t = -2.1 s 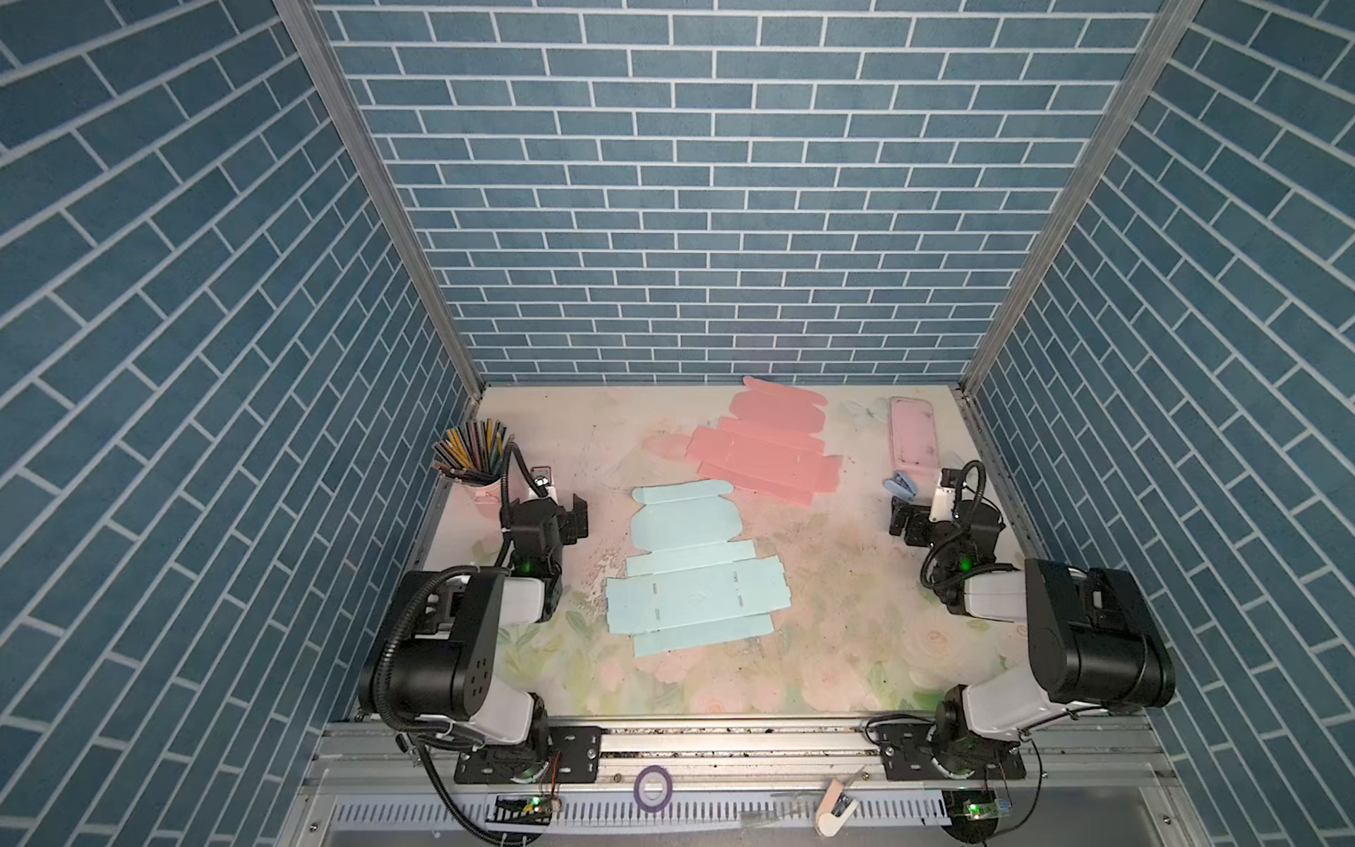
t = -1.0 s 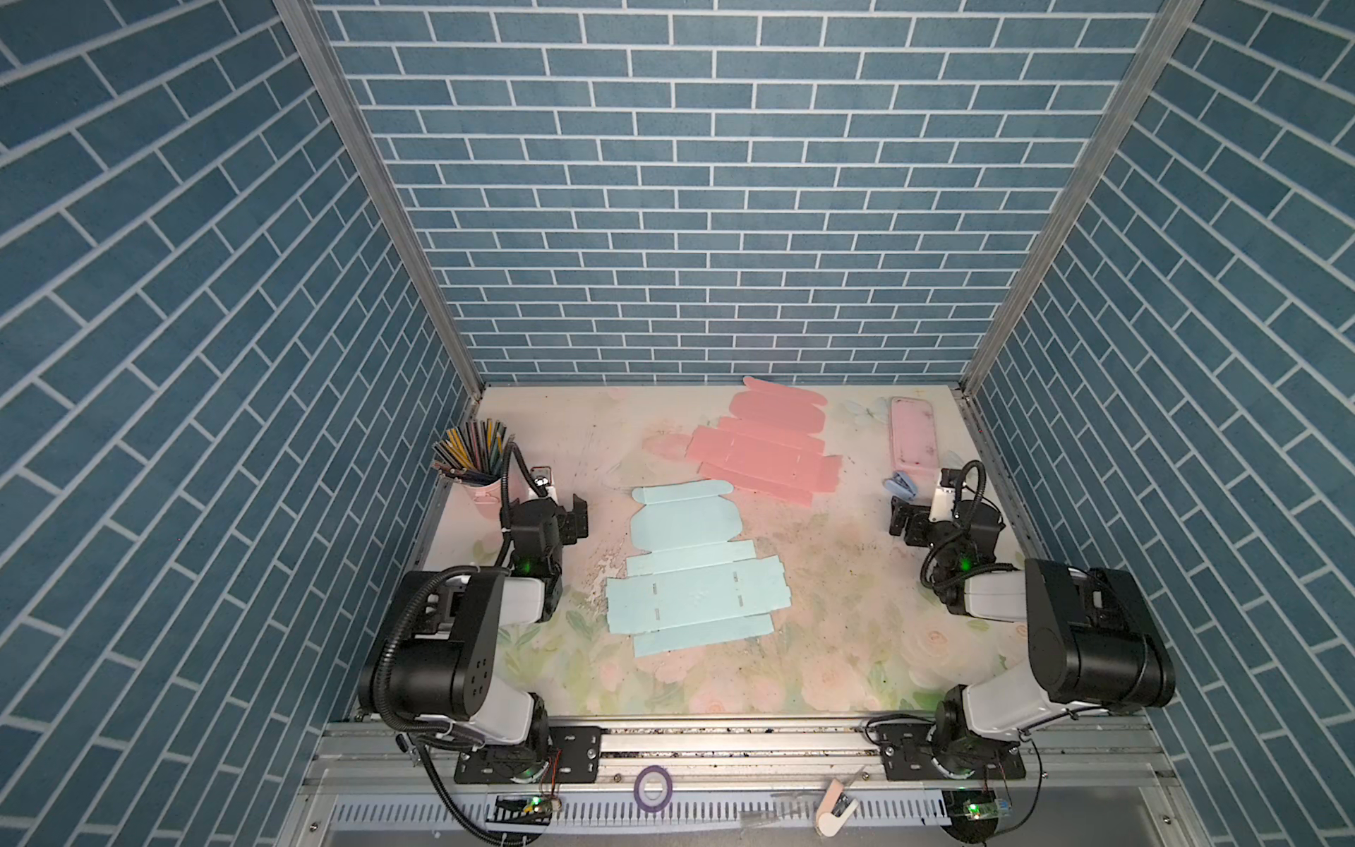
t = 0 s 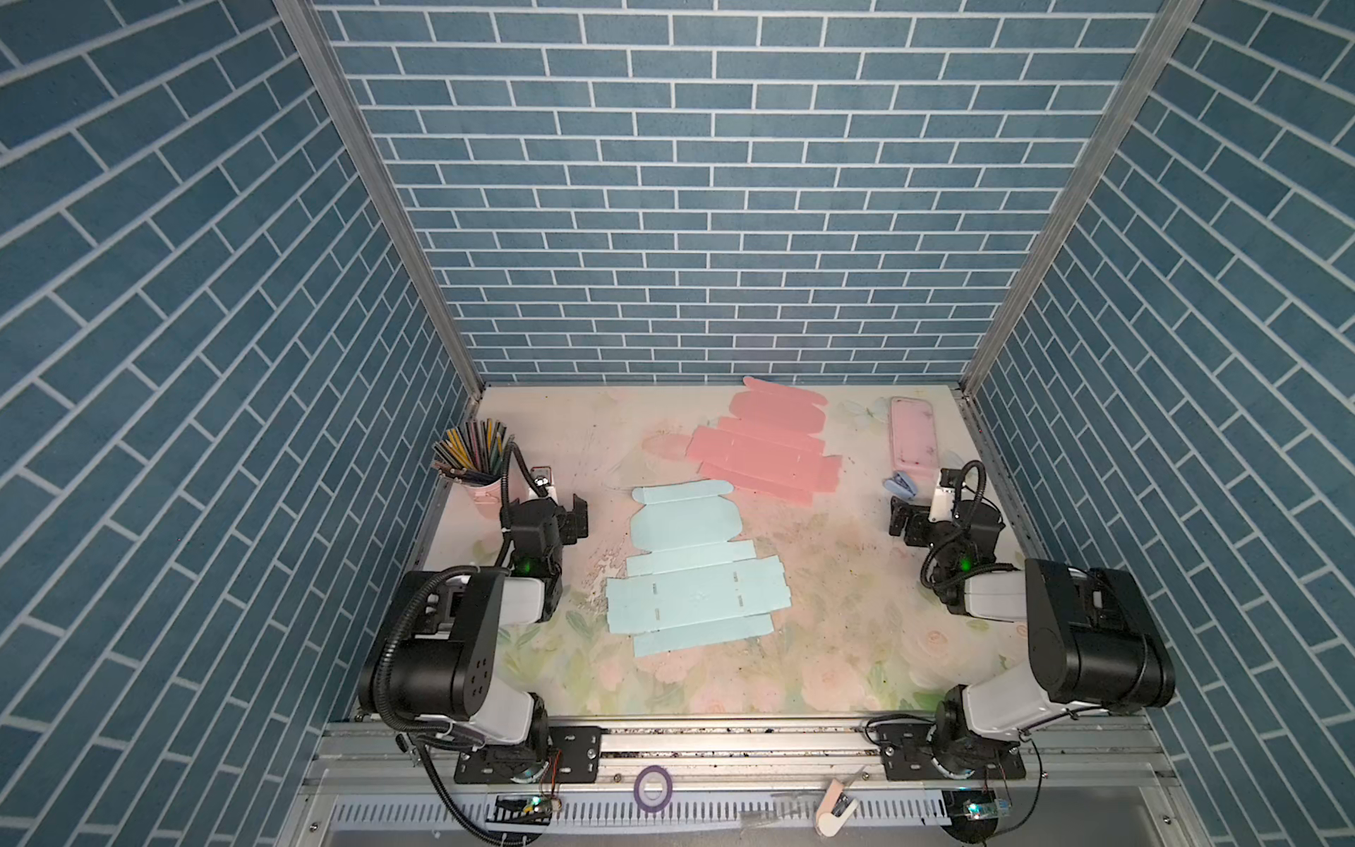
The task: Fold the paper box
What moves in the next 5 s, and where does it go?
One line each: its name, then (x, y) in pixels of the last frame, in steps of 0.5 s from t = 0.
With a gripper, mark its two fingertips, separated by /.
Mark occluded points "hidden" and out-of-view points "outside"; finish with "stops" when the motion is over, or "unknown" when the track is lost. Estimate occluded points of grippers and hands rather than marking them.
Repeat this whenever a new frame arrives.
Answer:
robot's left gripper: (521, 501)/(573, 498) (516, 484)/(571, 480) (578, 496)/(627, 491) (649, 542)/(694, 546) (663, 561)/(706, 566) (674, 586)/(717, 592) (694, 611)/(738, 619) (682, 604)/(726, 609) (643, 592)/(688, 594) (652, 620)/(697, 627) (668, 630)/(714, 638)
robot's right gripper: (894, 499)/(942, 503) (902, 479)/(955, 484) (879, 497)/(932, 509) (838, 551)/(888, 560) (774, 594)/(820, 594) (758, 604)/(799, 605) (762, 604)/(796, 609) (758, 593)/(789, 599) (755, 581)/(774, 584) (752, 557)/(767, 559) (735, 528)/(749, 529)

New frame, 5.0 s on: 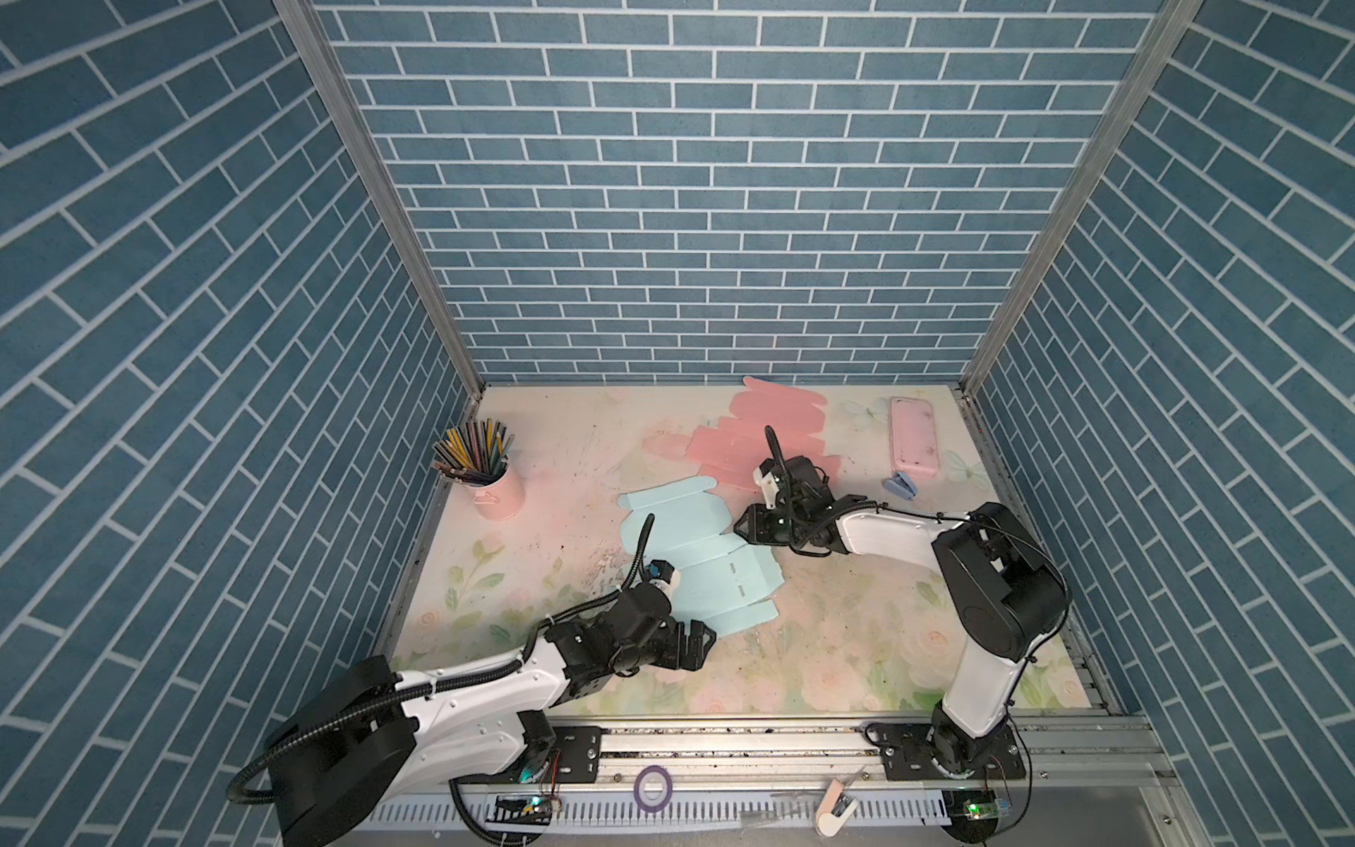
light blue paper box: (692, 565) (691, 568) (690, 571) (690, 572) (690, 571) (690, 570) (690, 568) (693, 570) (699, 573) (711, 580) (722, 585)
robot's left gripper: (668, 630)/(714, 638) (659, 606)/(706, 614) (637, 548)/(682, 548) (623, 583)/(668, 581) (628, 602)/(672, 602) (620, 555)/(666, 556) (617, 576)/(662, 577) (624, 584)/(669, 585) (641, 607)/(686, 610) (672, 629)/(716, 637) (699, 634)/(742, 643)
robot's right gripper: (735, 528)/(749, 529) (781, 513)/(807, 513) (767, 616)/(794, 613) (732, 637)/(758, 635) (736, 621)/(759, 623) (750, 616)/(772, 618) (739, 616)/(760, 619) (740, 615)/(761, 618) (758, 609)/(778, 614) (773, 603)/(792, 610) (785, 599)/(802, 607)

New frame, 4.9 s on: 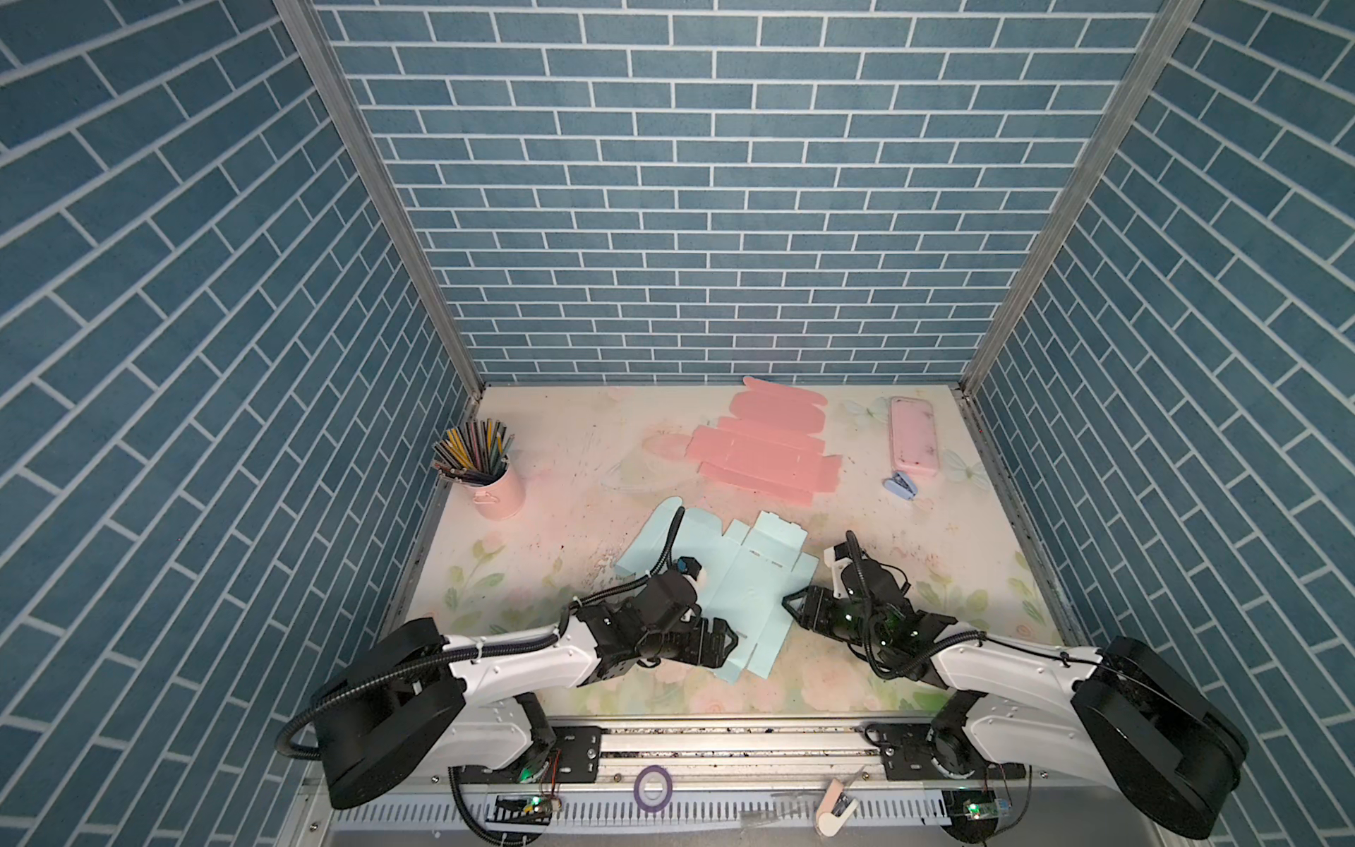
robot's left gripper: (692, 635)/(735, 643) (713, 644)/(755, 657) (738, 650)/(780, 665) (725, 649)/(768, 665) (690, 575)/(732, 582) (679, 582)/(706, 585) (677, 586)/(702, 588) (679, 583)/(704, 585) (680, 584)/(704, 586) (679, 583)/(694, 584) (722, 506)/(722, 506)
robot's right gripper: (784, 602)/(802, 609) (790, 598)/(805, 606) (797, 597)/(809, 603) (812, 602)/(818, 605) (819, 594)/(832, 600) (806, 582)/(816, 588) (793, 567)/(802, 572) (791, 562)/(797, 565) (789, 560)/(793, 563) (791, 553)/(792, 553) (800, 532)/(801, 532)

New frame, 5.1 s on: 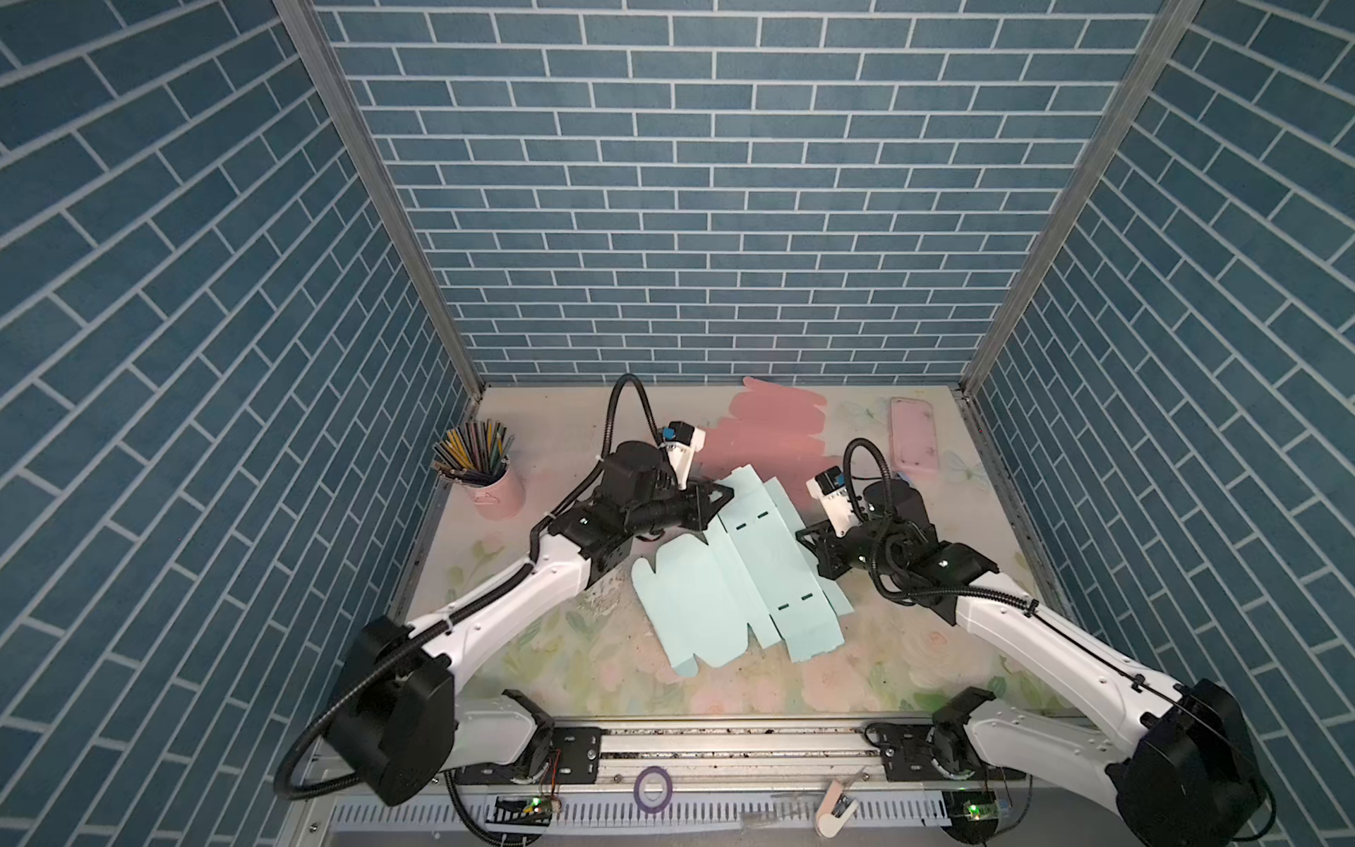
light blue paper box: (743, 578) (747, 585) (750, 587) (748, 589) (743, 588) (744, 589) (748, 593) (752, 598) (753, 601) stops
robot's left gripper: (731, 492)/(732, 492) (762, 471)/(762, 471) (763, 493)/(763, 493) (760, 525)/(761, 525) (674, 541)/(674, 541) (689, 531)/(690, 531) (714, 552)/(715, 552) (693, 555)/(694, 555) (647, 504)/(647, 504) (679, 508)/(679, 508) (692, 541)/(692, 541)
robot's right gripper: (798, 534)/(799, 534) (794, 533)/(795, 532) (800, 531)/(801, 530) (790, 534)/(790, 533) (784, 525)/(785, 523) (768, 527)/(768, 526) (762, 524)/(763, 523) (755, 534)/(755, 533) (750, 533)/(750, 532) stops

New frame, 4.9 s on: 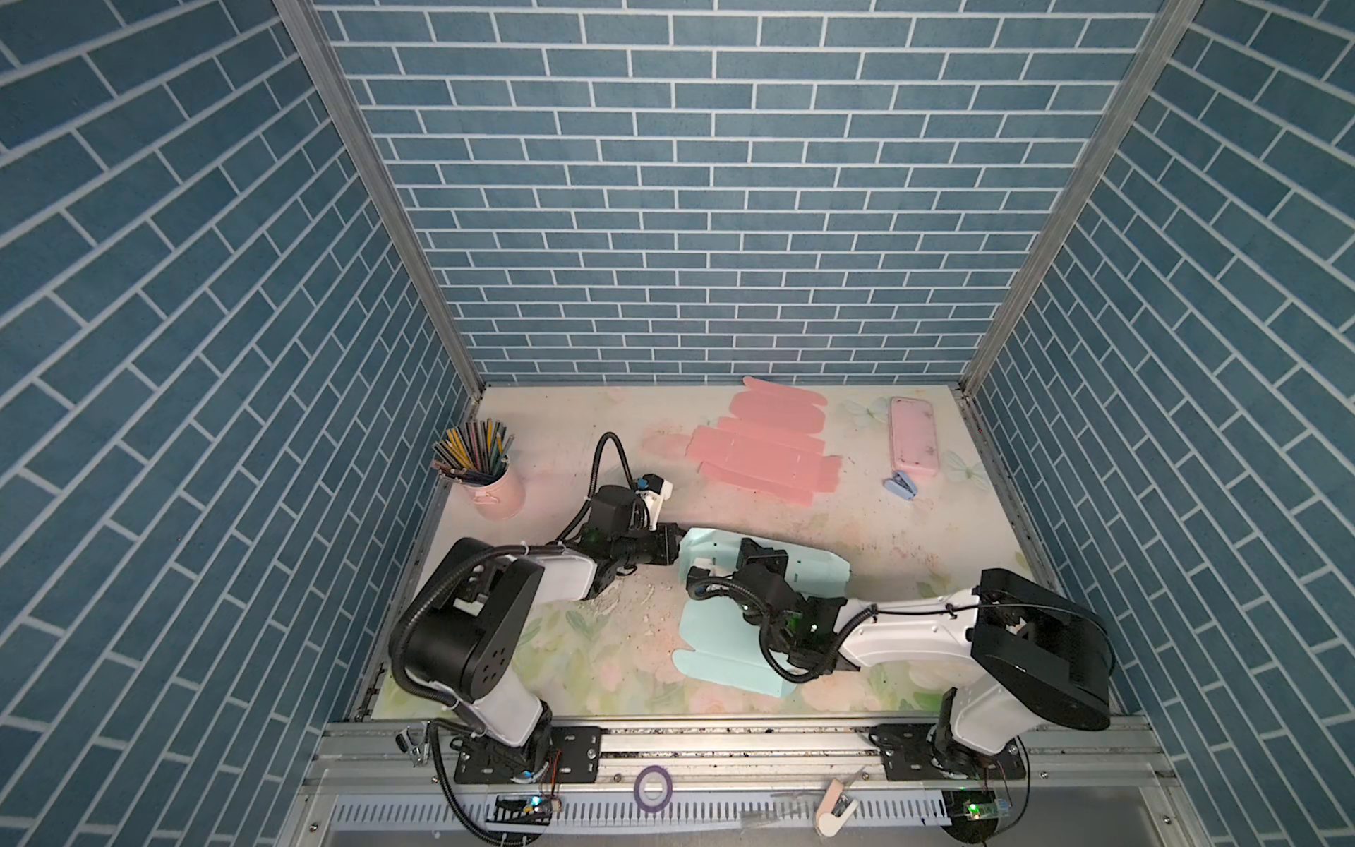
light blue paper box: (756, 608) (758, 609) (760, 615) (758, 614) (758, 615) (758, 618) (758, 623) (757, 631) stops
robot's left gripper: (695, 538)/(695, 538) (700, 560)/(700, 560) (703, 572)/(709, 575) (694, 583)/(704, 588) (700, 584)/(714, 593) (706, 570)/(719, 580) (704, 565)/(717, 574) (712, 569)/(726, 579) (707, 570)/(725, 584) stops
robot's right gripper: (745, 542)/(745, 541) (747, 540)/(747, 540) (746, 547)/(747, 546) (746, 550)/(746, 549) (746, 551)/(746, 550) (745, 557)/(745, 556) (751, 560)/(751, 559) (744, 566)/(744, 565) stops

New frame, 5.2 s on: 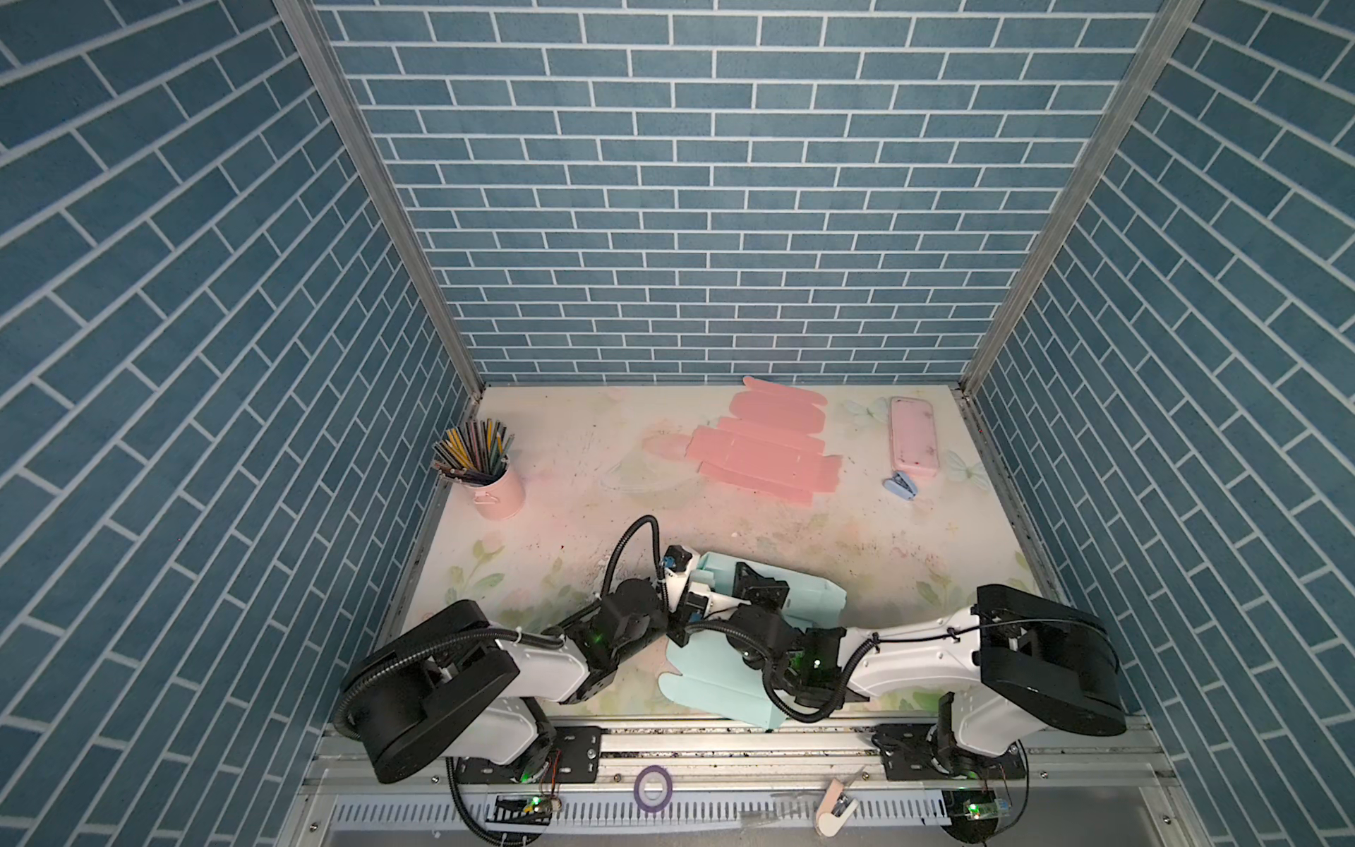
robot's left gripper: (700, 583)/(714, 594) (703, 581)/(726, 601) (693, 590)/(721, 620) (624, 549)/(652, 557) (658, 563)/(684, 569) (678, 584)/(704, 599) (667, 563)/(698, 583) (641, 551)/(663, 550) (680, 557)/(701, 565) (680, 578)/(702, 588) (696, 567)/(718, 581)

